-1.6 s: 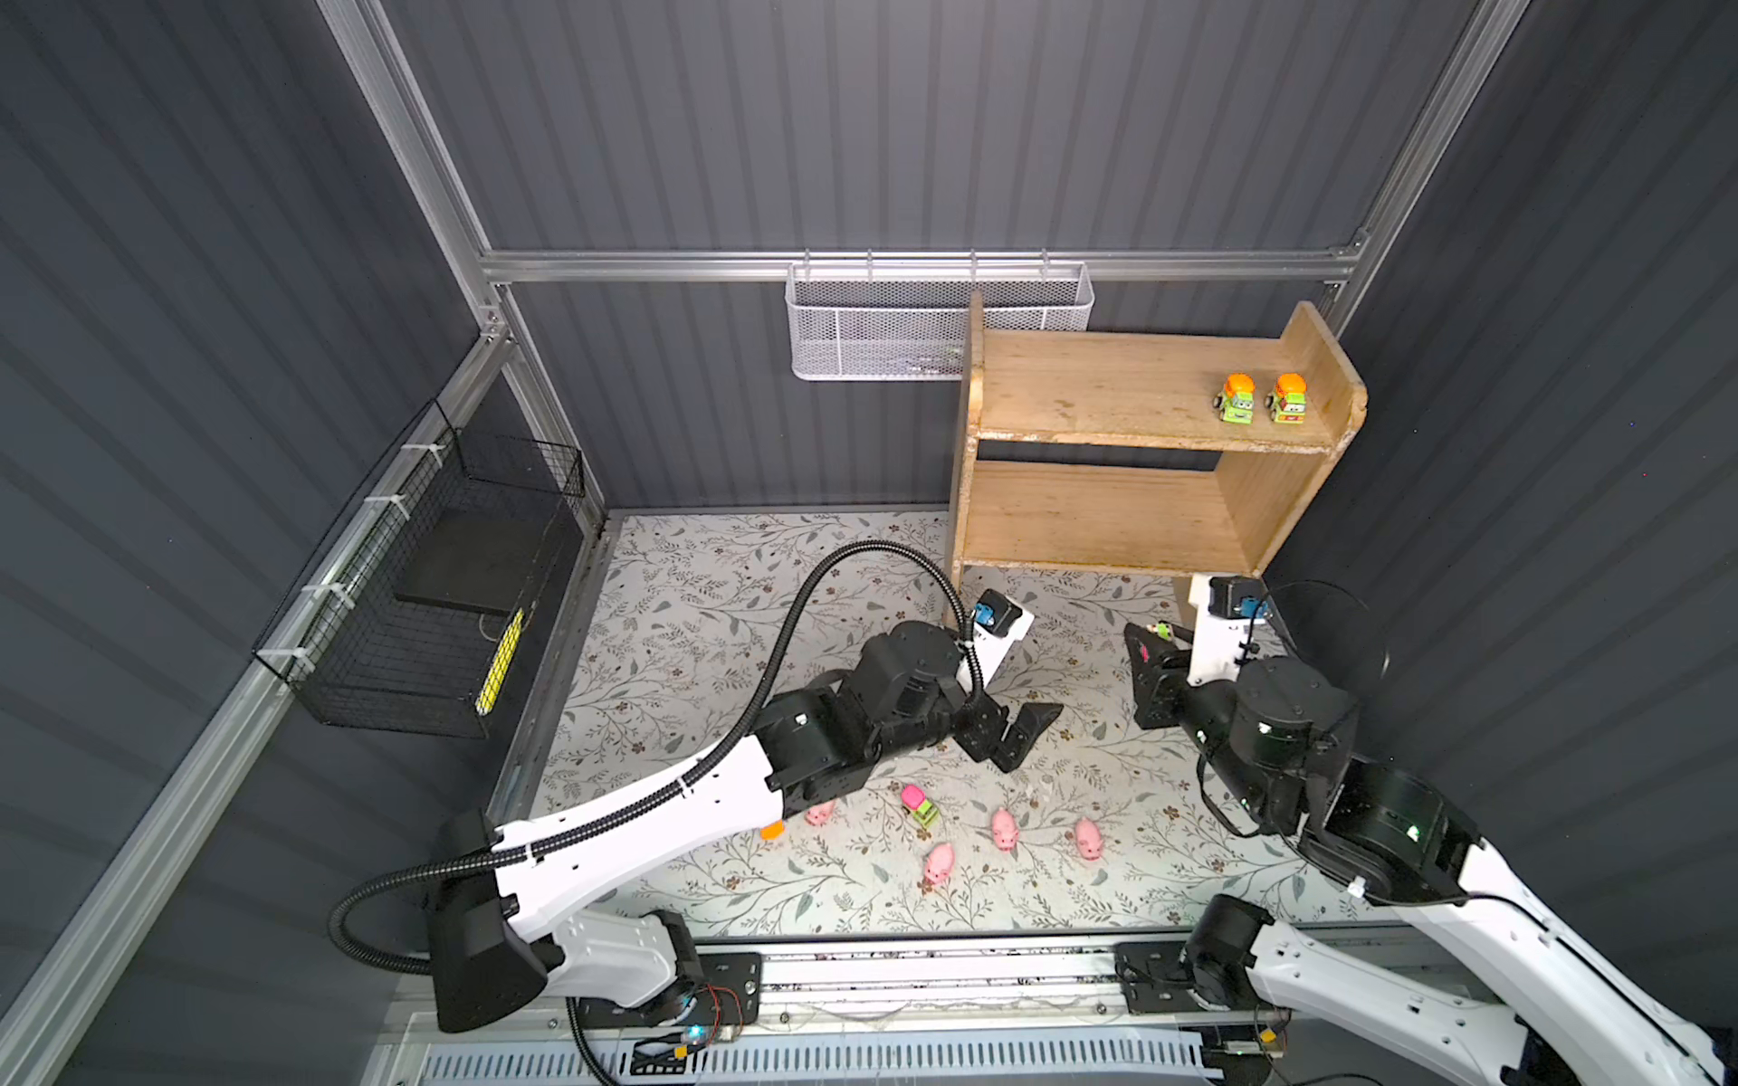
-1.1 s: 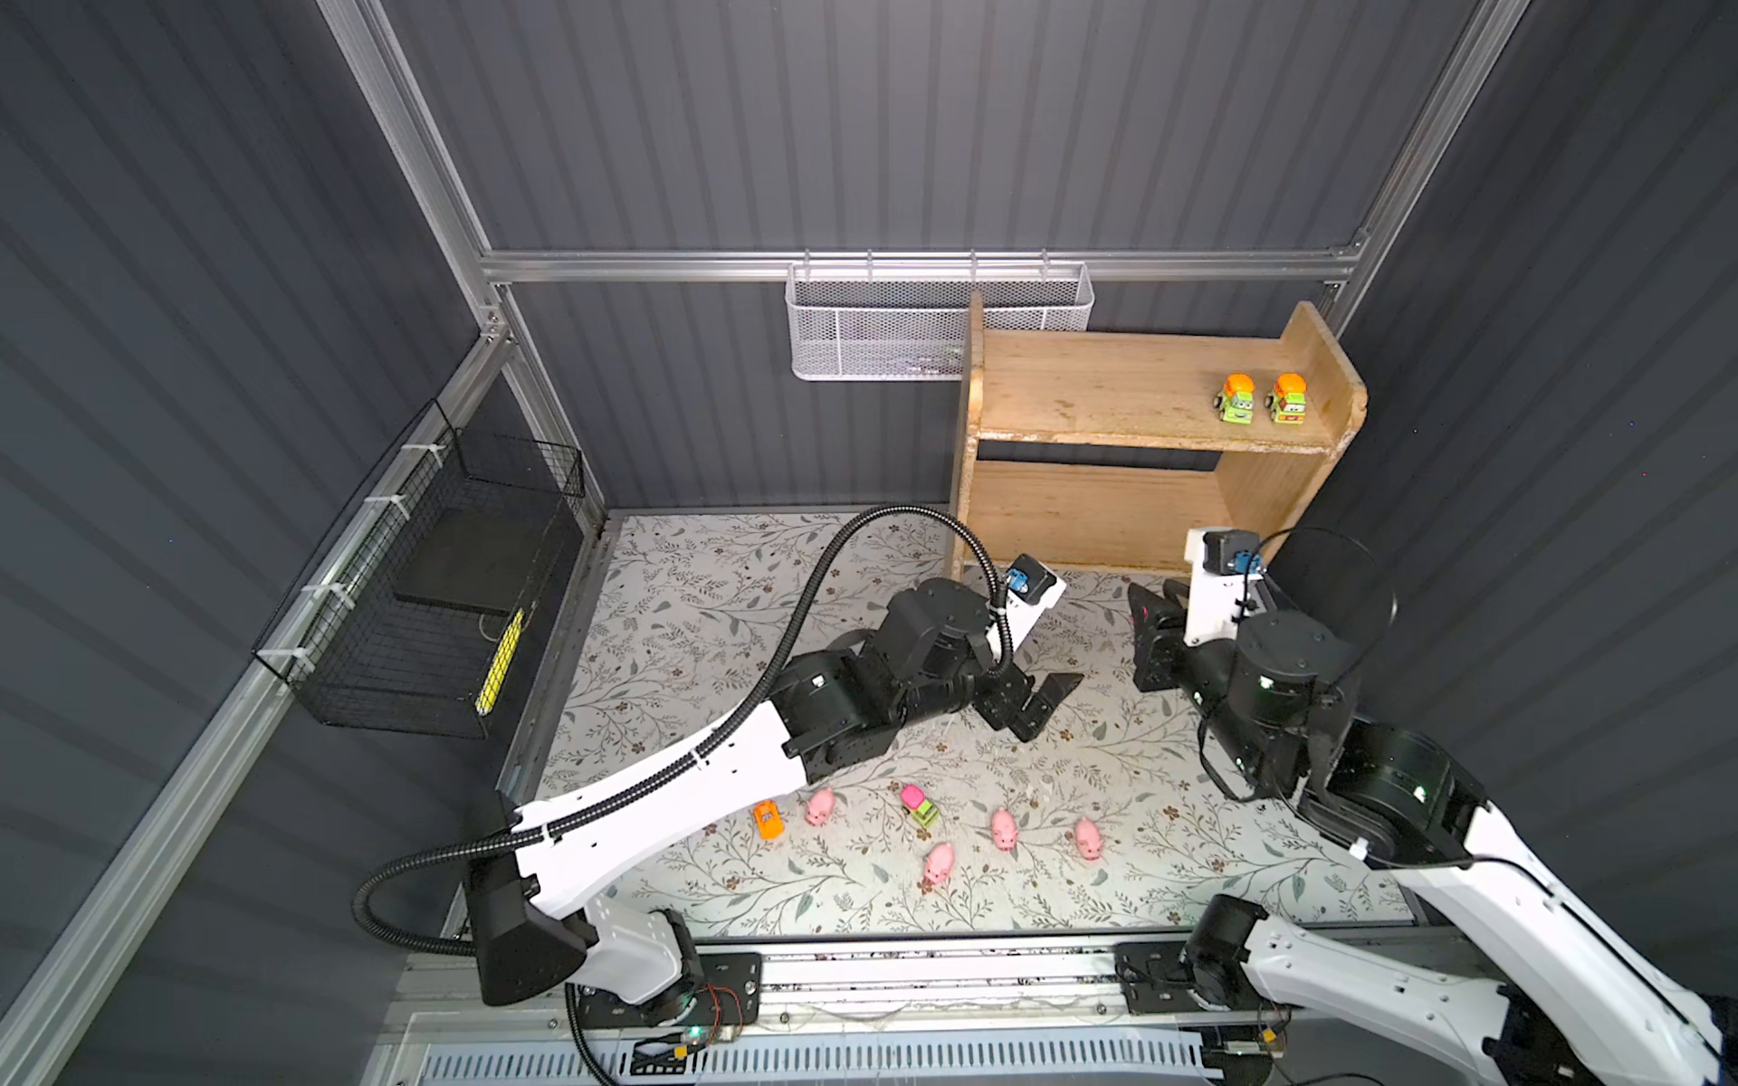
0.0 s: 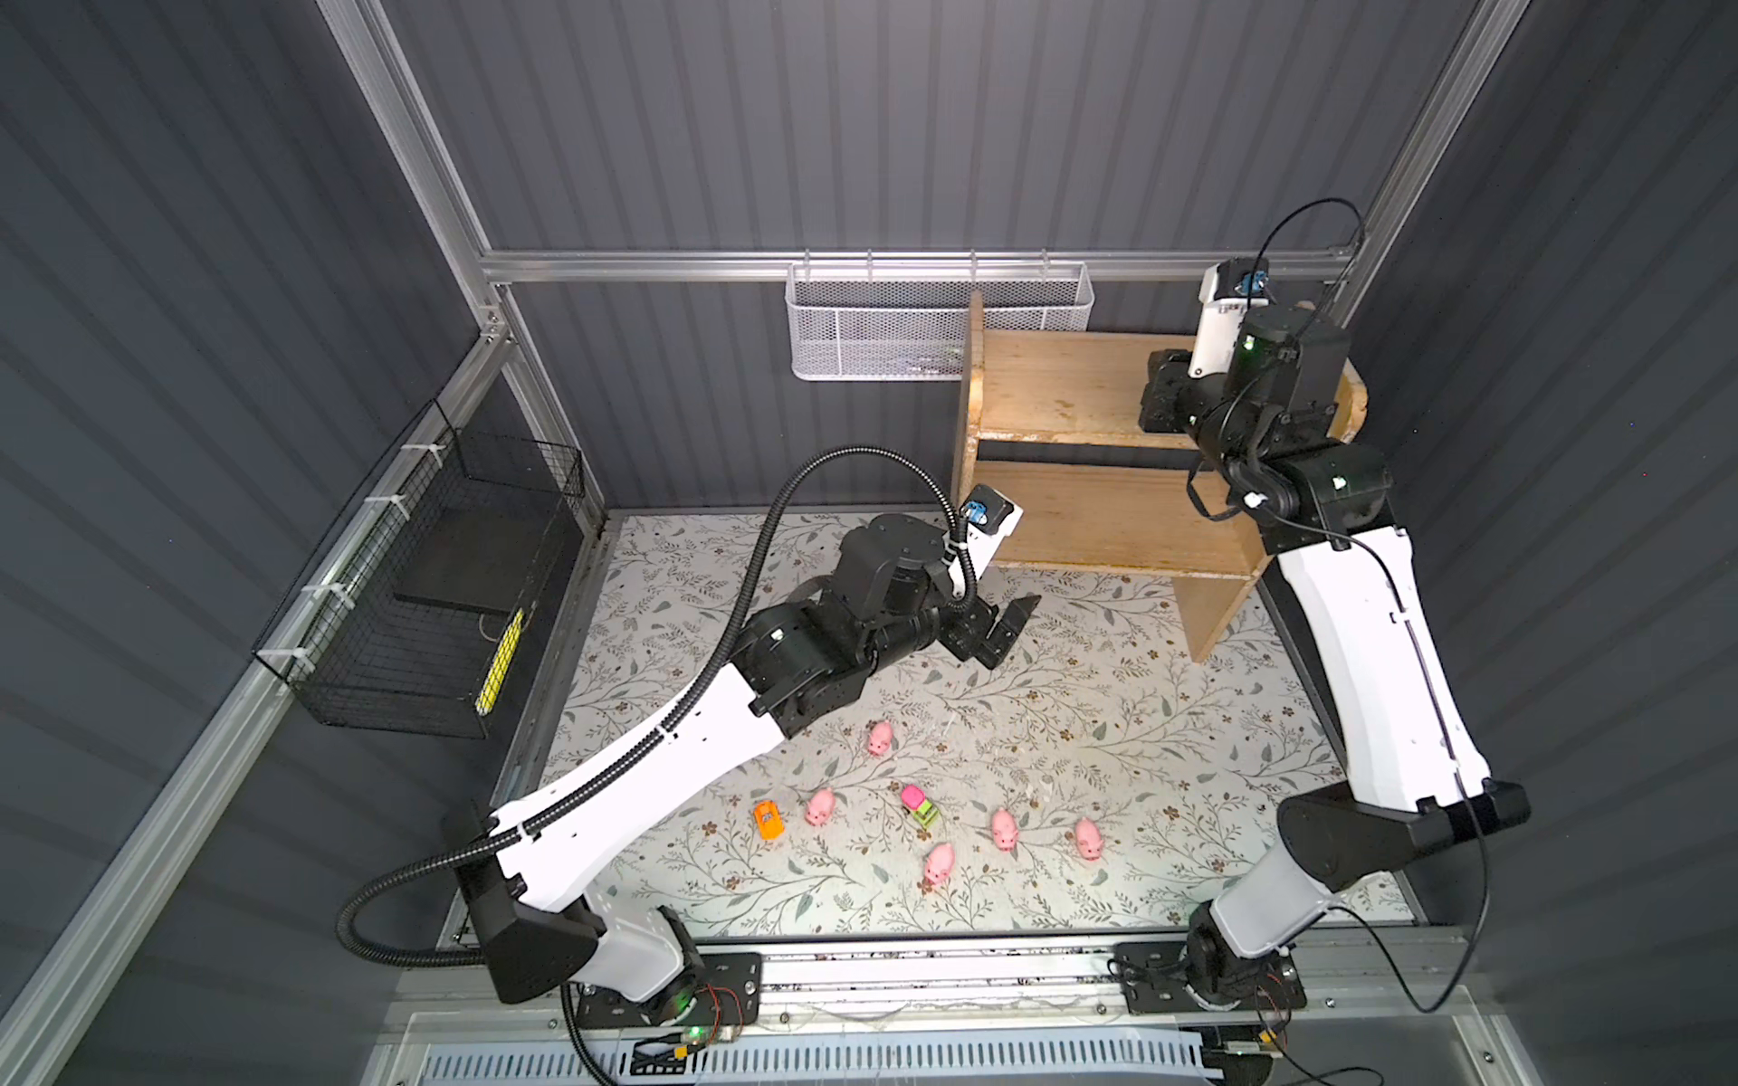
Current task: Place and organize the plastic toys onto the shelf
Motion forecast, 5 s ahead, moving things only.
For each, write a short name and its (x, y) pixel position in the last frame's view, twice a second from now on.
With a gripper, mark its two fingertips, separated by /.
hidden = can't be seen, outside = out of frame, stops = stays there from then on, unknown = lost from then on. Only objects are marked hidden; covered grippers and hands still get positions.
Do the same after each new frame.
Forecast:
robot's left gripper: (962, 540)/(1033, 598) (955, 540)/(1026, 598) (960, 537)/(1032, 595) (961, 536)/(1031, 596) (957, 534)/(1028, 594) (949, 538)/(1020, 598) (947, 538)/(1018, 598) (931, 527)/(1003, 583) (931, 527)/(1003, 582) (905, 558)/(977, 611) (891, 592)/(962, 642)
robot's right gripper: (1152, 359)/(1180, 361) (1160, 366)/(1187, 368) (1162, 372)/(1188, 374) (1159, 367)/(1193, 371) (1163, 347)/(1207, 352) (1158, 383)/(1205, 389) (1140, 381)/(1188, 388) (1137, 374)/(1175, 381) (1157, 361)/(1180, 365) (1090, 575)/(1111, 574) (1046, 715)/(1064, 714)

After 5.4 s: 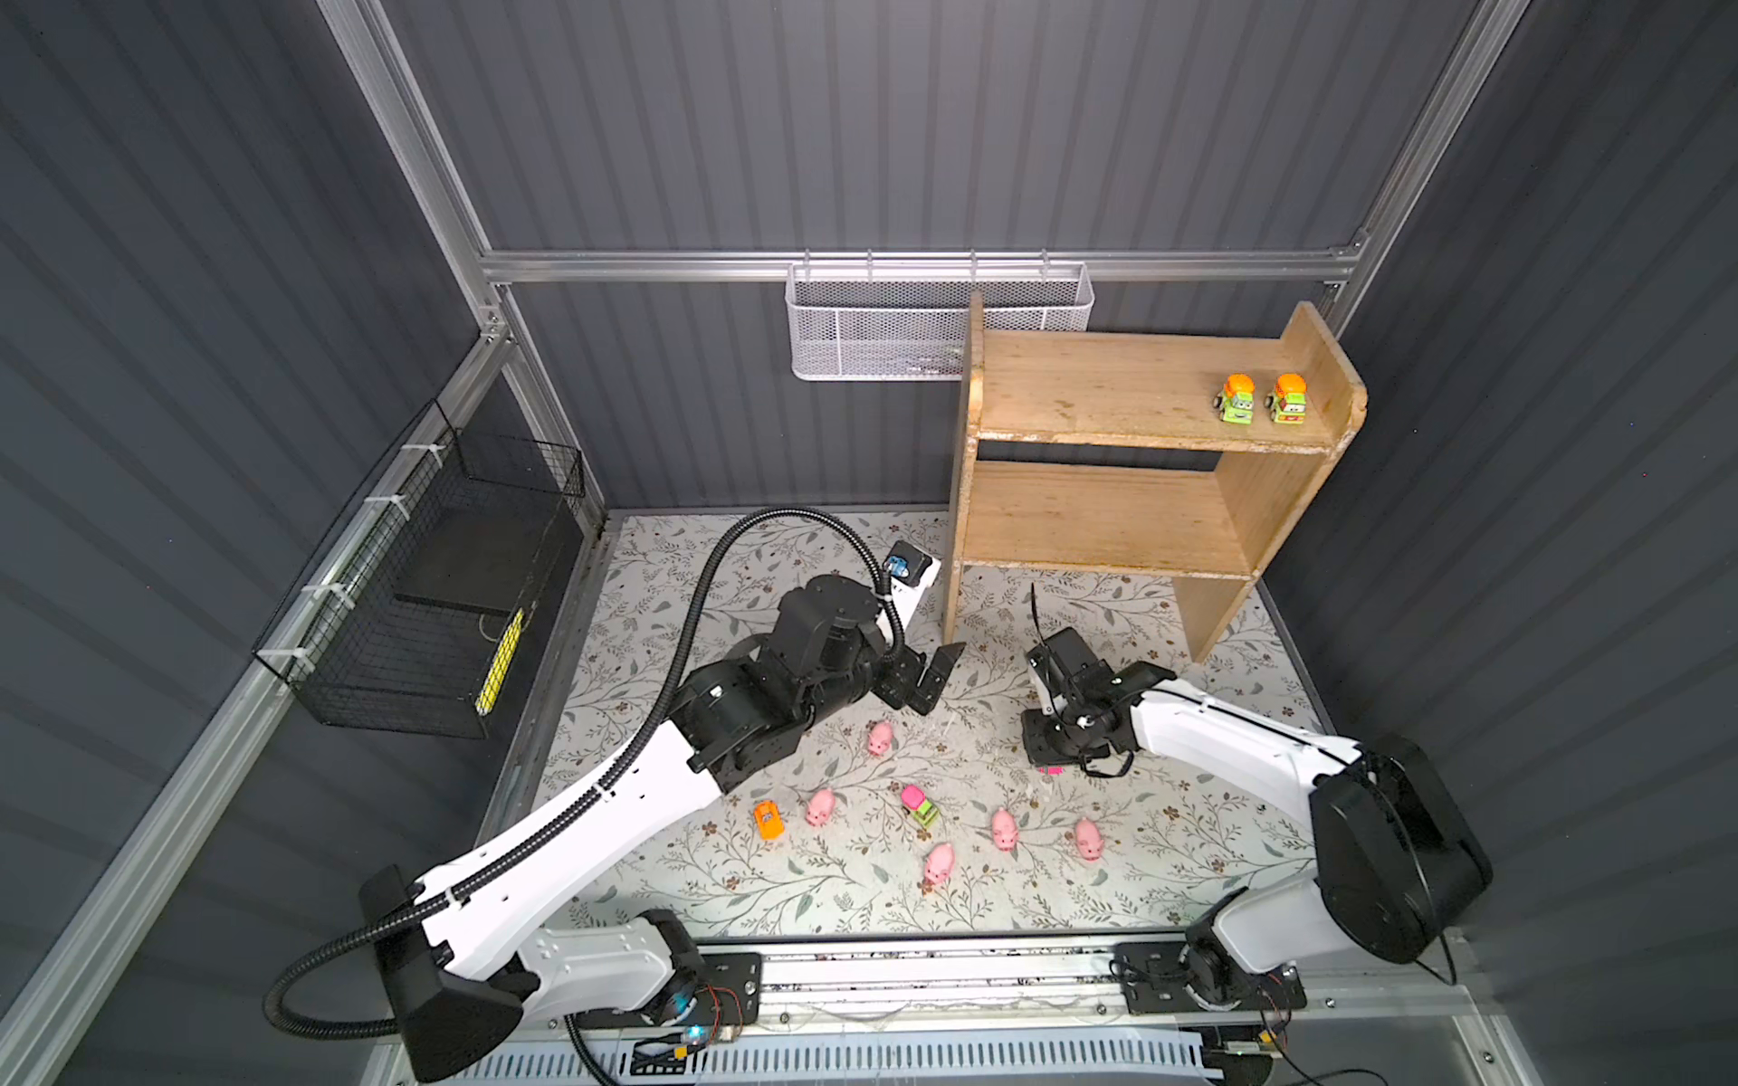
robot's left gripper: (890, 597)/(960, 646) (889, 599)/(959, 648) (890, 600)/(960, 649) (888, 606)/(957, 655) (882, 613)/(951, 662) (881, 616)/(950, 665) (880, 620)/(949, 670) (880, 622)/(949, 672) (888, 622)/(955, 672) (915, 621)/(980, 672) (935, 593)/(1001, 646)
robot's right gripper: (1029, 751)/(1047, 750) (1014, 752)/(1035, 750) (1005, 744)/(1035, 741) (1002, 767)/(1048, 761) (1007, 744)/(1052, 743) (1001, 735)/(1039, 734) (1009, 728)/(1030, 728) (1005, 699)/(1026, 698) (1040, 668)/(1063, 666) (1088, 600)/(1114, 596) (1125, 509)/(1154, 507)

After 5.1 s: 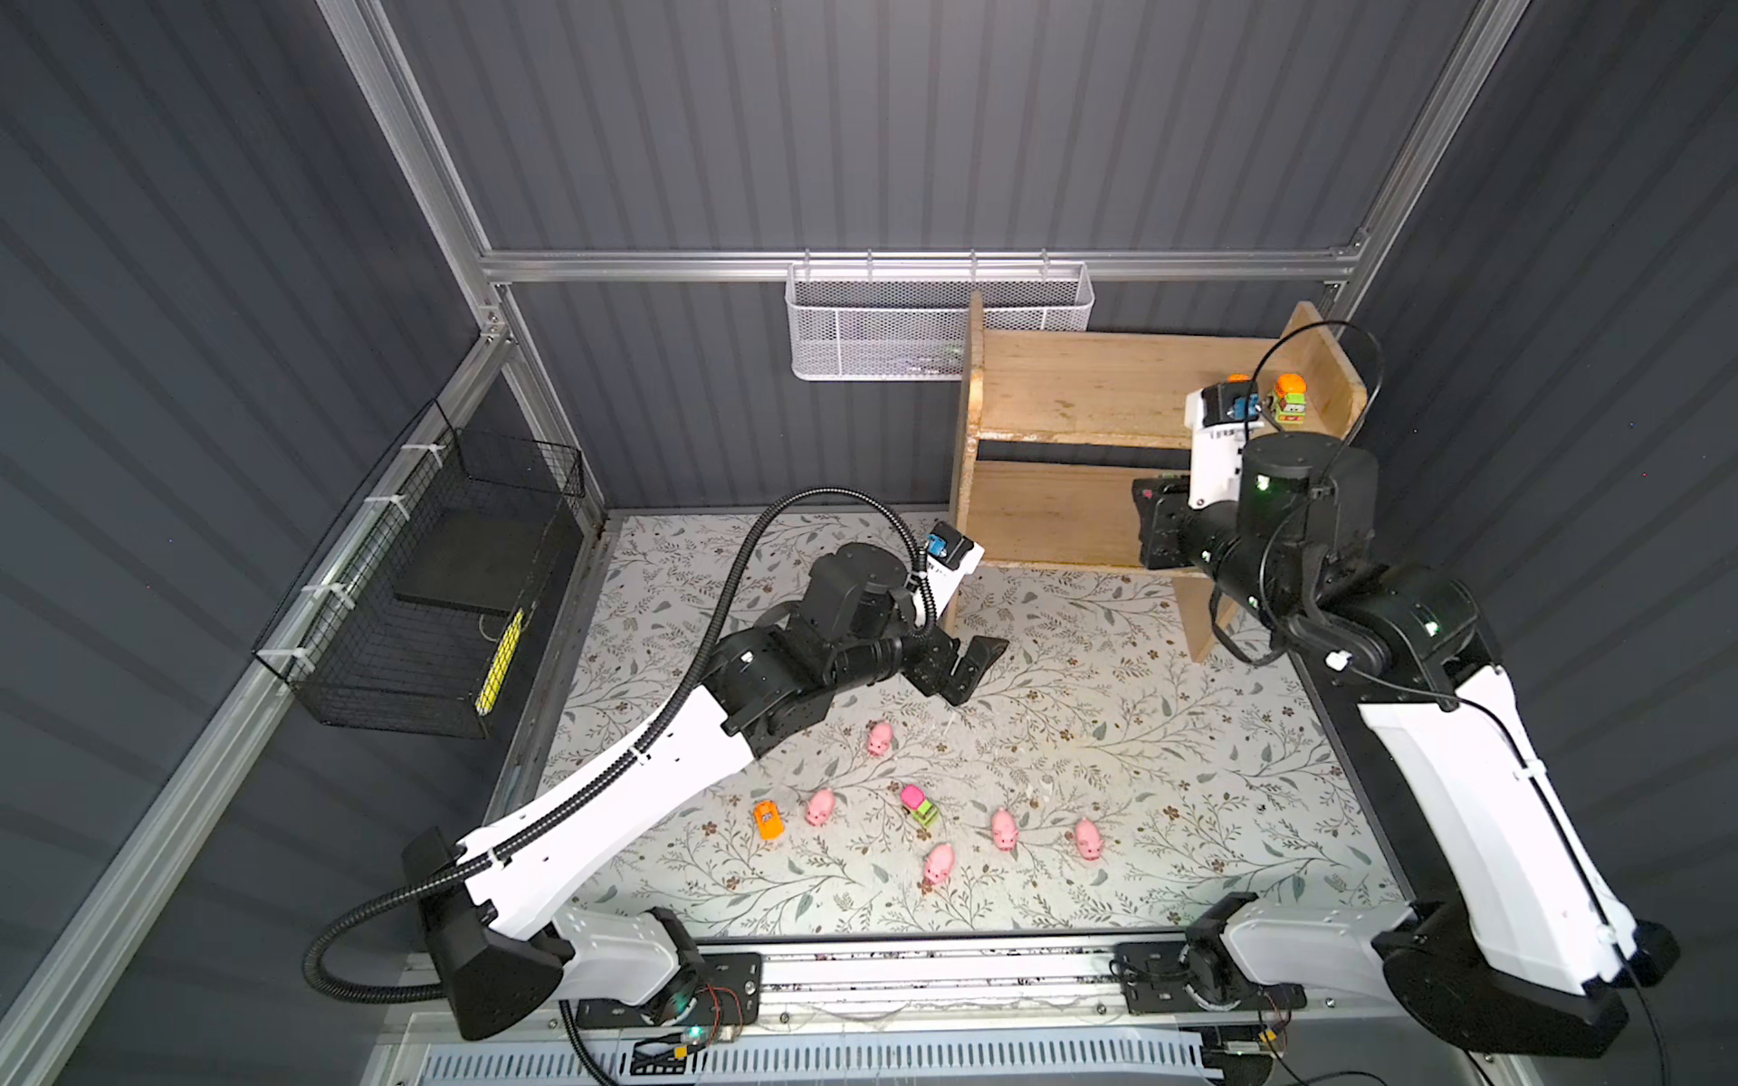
robot's left gripper: (939, 591)/(1004, 645) (975, 552)/(1039, 609) (997, 534)/(1058, 594) (998, 537)/(1058, 600) (1002, 538)/(1061, 601) (1001, 534)/(1059, 597) (992, 533)/(1052, 595) (948, 543)/(1014, 604) (864, 649)/(932, 694) (823, 738)/(890, 765) (800, 774)/(867, 790)
robot's right gripper: (1135, 487)/(1164, 485) (1133, 399)/(1162, 396) (1141, 377)/(1168, 376) (1153, 386)/(1179, 385) (1154, 386)/(1180, 386) (1150, 380)/(1188, 381) (1151, 368)/(1204, 371) (1223, 380)/(1292, 382) (1165, 578)/(1234, 574) (1059, 725)/(1117, 715) (971, 803)/(1022, 778)

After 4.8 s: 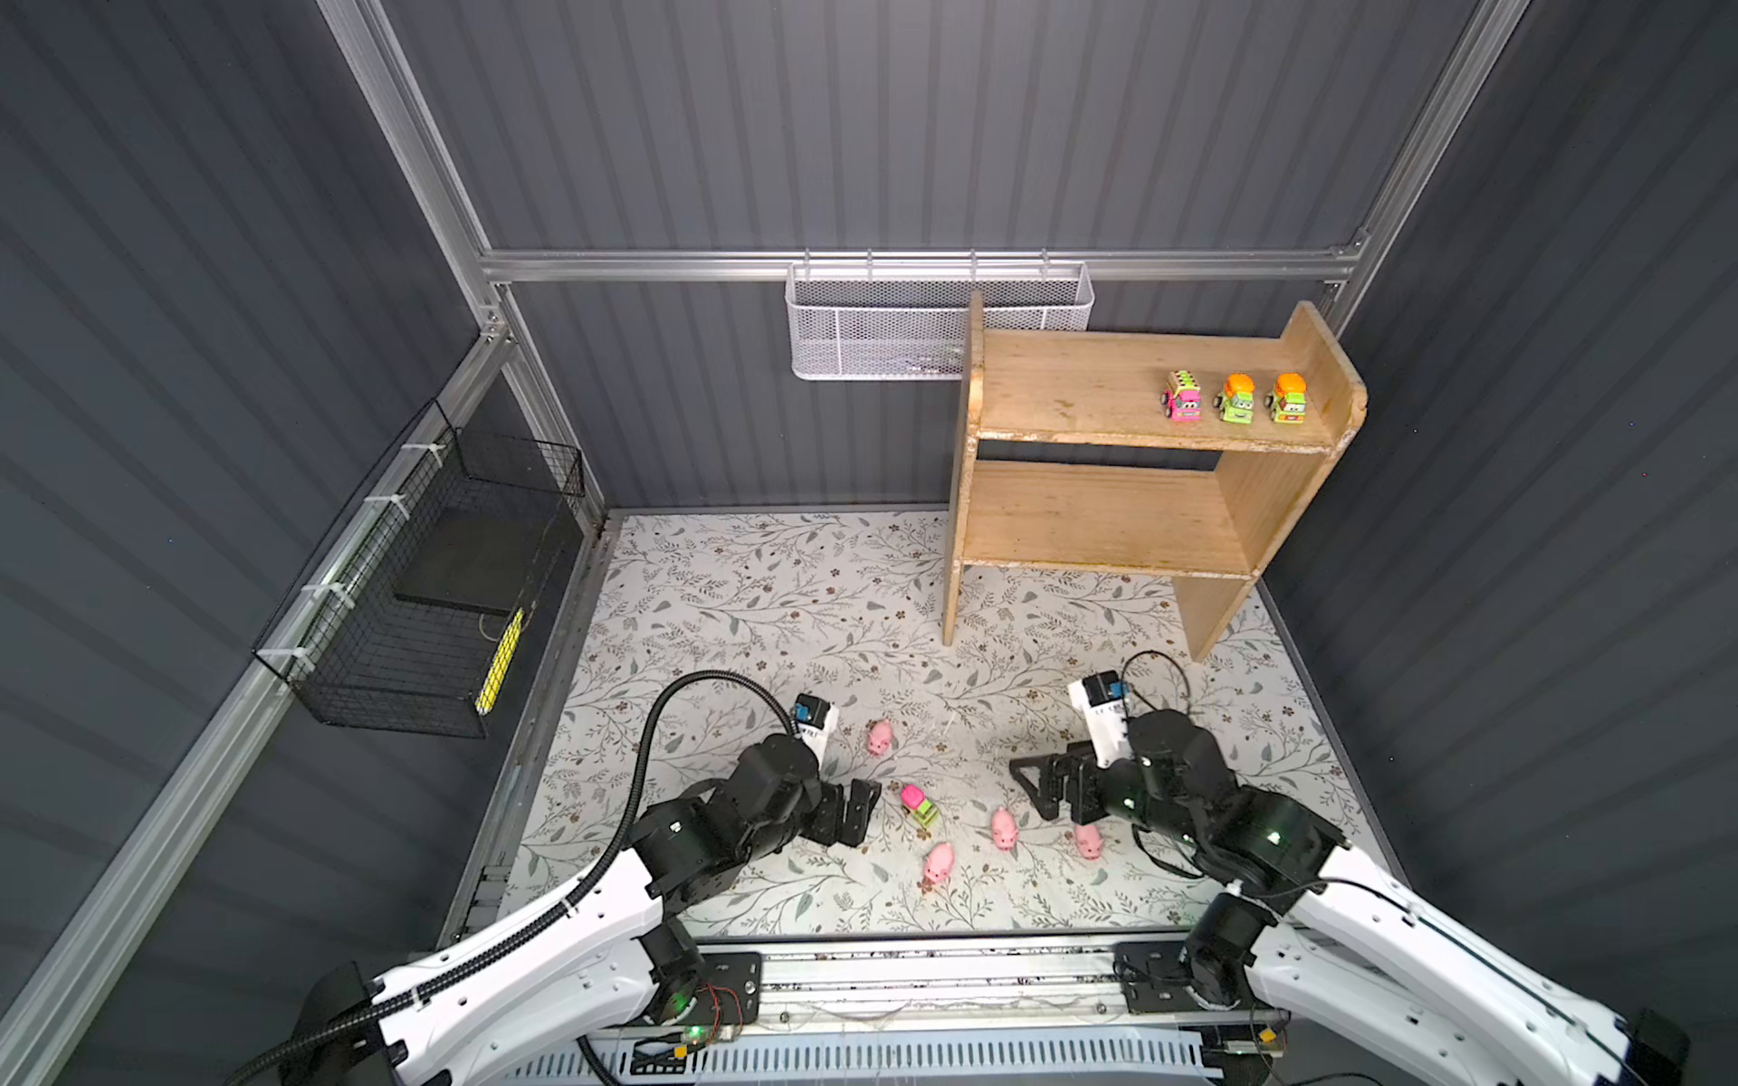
robot's left gripper: (813, 768)/(879, 790) (772, 771)/(842, 776) (740, 768)/(813, 765) (748, 762)/(822, 762) (751, 755)/(825, 757) (756, 753)/(830, 757) (758, 751)/(832, 756) (761, 749)/(834, 754) (764, 744)/(838, 749) (771, 732)/(845, 741) (774, 729)/(848, 740)
robot's right gripper: (1013, 766)/(1067, 752) (944, 809)/(992, 784) (918, 807)/(957, 785) (903, 812)/(939, 787) (894, 809)/(926, 786) (896, 804)/(923, 784) (898, 801)/(923, 783) (904, 796)/(921, 784) (912, 794)/(930, 783) (916, 783)/(935, 771) (925, 774)/(943, 763)

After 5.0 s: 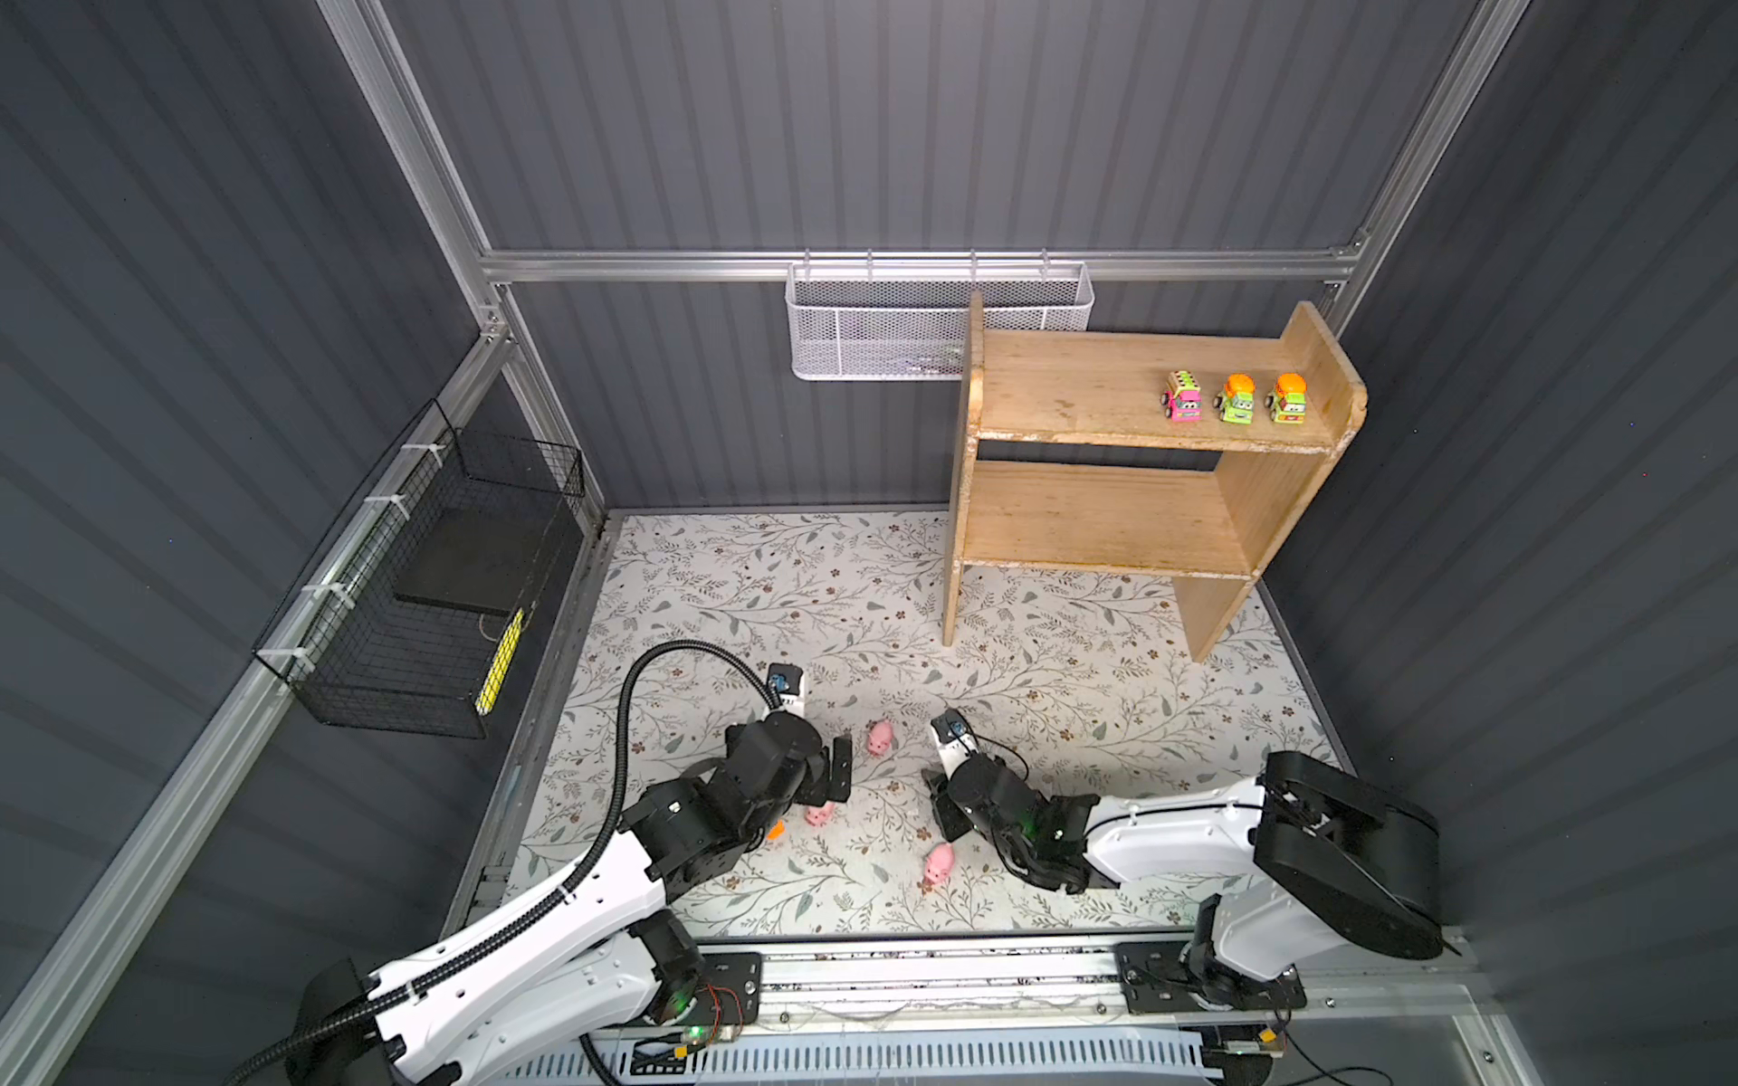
green toy truck with pink top: hidden hidden (934, 782) (934, 780) (940, 765) (951, 738) (979, 677) (1046, 572) (1110, 465) (1140, 398) (1137, 390)
robot's left gripper: (774, 729)/(848, 740) (774, 730)/(848, 741) (774, 730)/(848, 741) (773, 732)/(847, 744) (772, 734)/(846, 746) (780, 727)/(854, 740) (807, 708)/(879, 731) (858, 647)/(929, 679) (941, 523)/(1017, 565) (997, 499)/(1070, 546) (999, 483)/(1071, 535)
robot's right gripper: (925, 774)/(943, 763) (908, 769)/(927, 758) (921, 781)/(951, 764) (919, 780)/(945, 765) (924, 780)/(944, 769) (933, 756)/(951, 747) (961, 681)/(982, 672) (1029, 573)/(1054, 566) (1092, 476)/(1120, 470) (1115, 389)/(1142, 386) (1113, 391)/(1137, 390)

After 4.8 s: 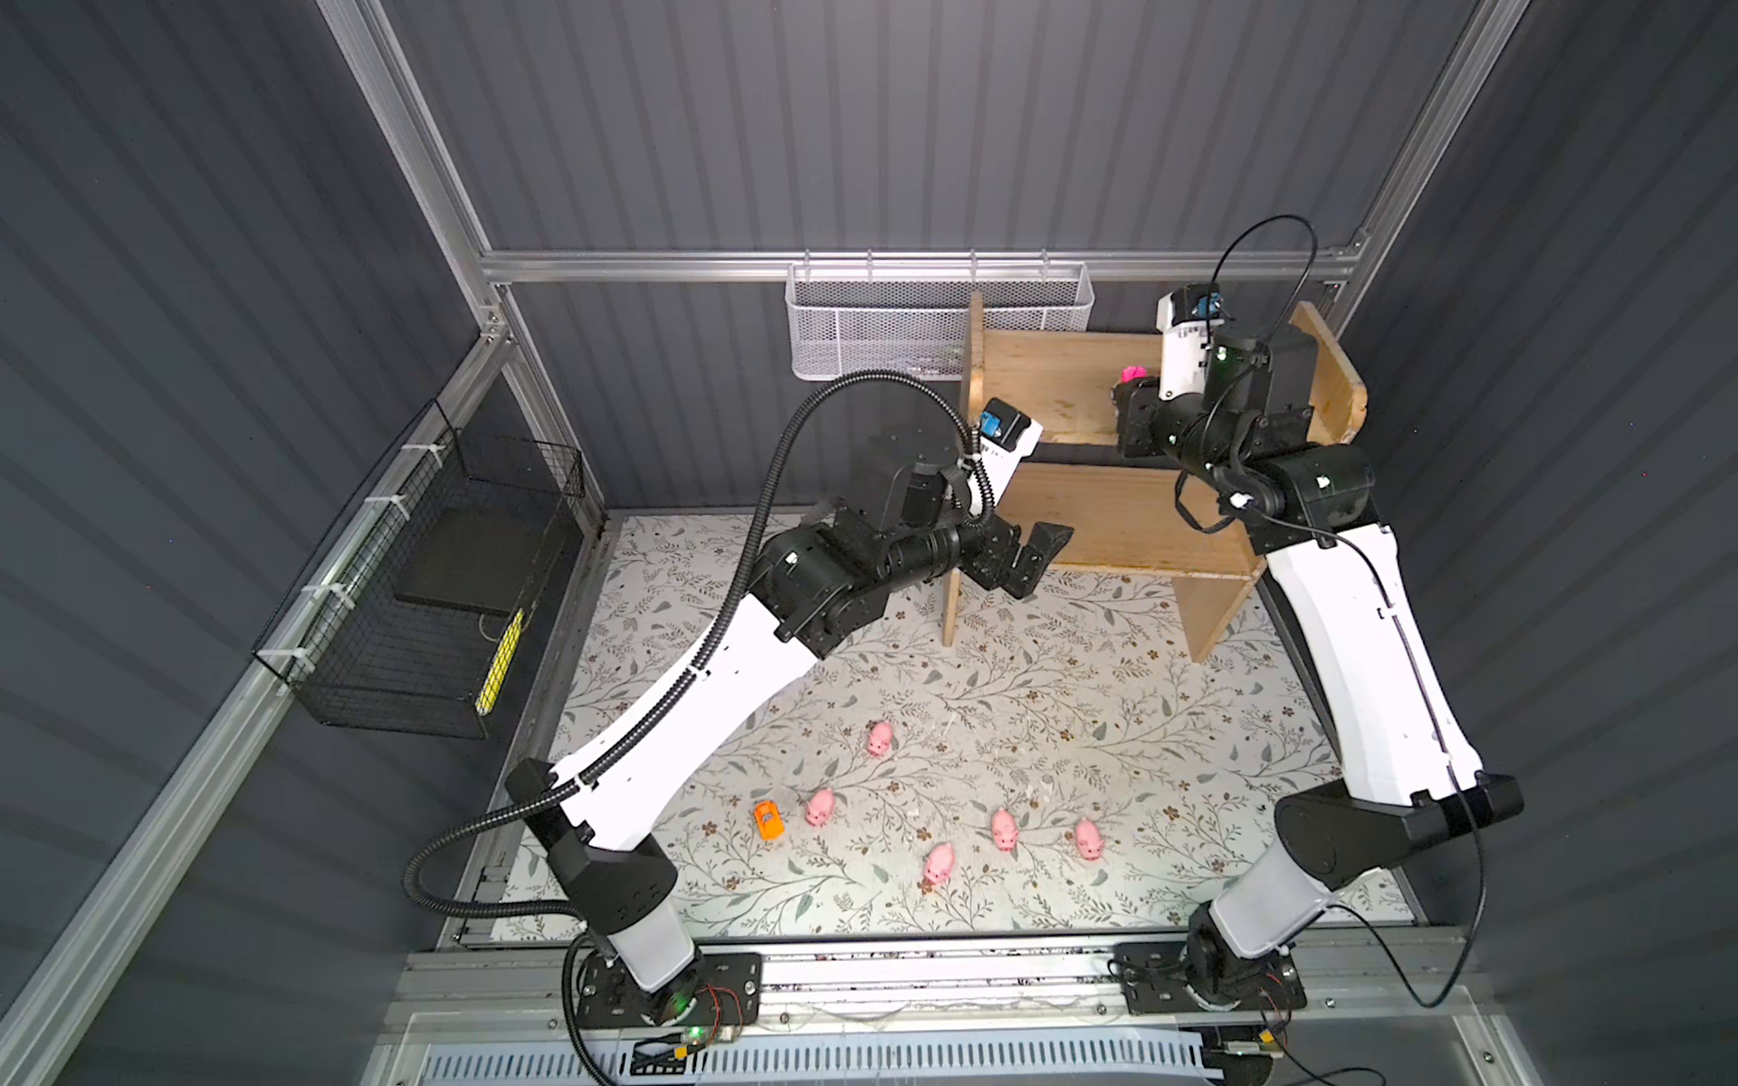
robot's left gripper: (996, 484)/(1069, 534) (1002, 476)/(1075, 530) (1000, 476)/(1072, 530) (997, 485)/(1067, 539) (989, 486)/(1060, 540) (985, 485)/(1056, 539) (969, 481)/(1043, 536) (872, 562)/(950, 604) (754, 684)/(835, 695) (719, 755)/(798, 749) (700, 759)/(769, 737)
robot's right gripper: (1115, 392)/(1140, 391) (1116, 387)/(1141, 386) (1117, 388)/(1143, 388) (1117, 390)/(1144, 390) (1112, 393)/(1139, 393) (1106, 388)/(1143, 389) (1107, 372)/(1158, 375) (1094, 466)/(1155, 463) (1022, 610)/(1075, 599) (911, 761)/(953, 734) (854, 821)/(896, 785)

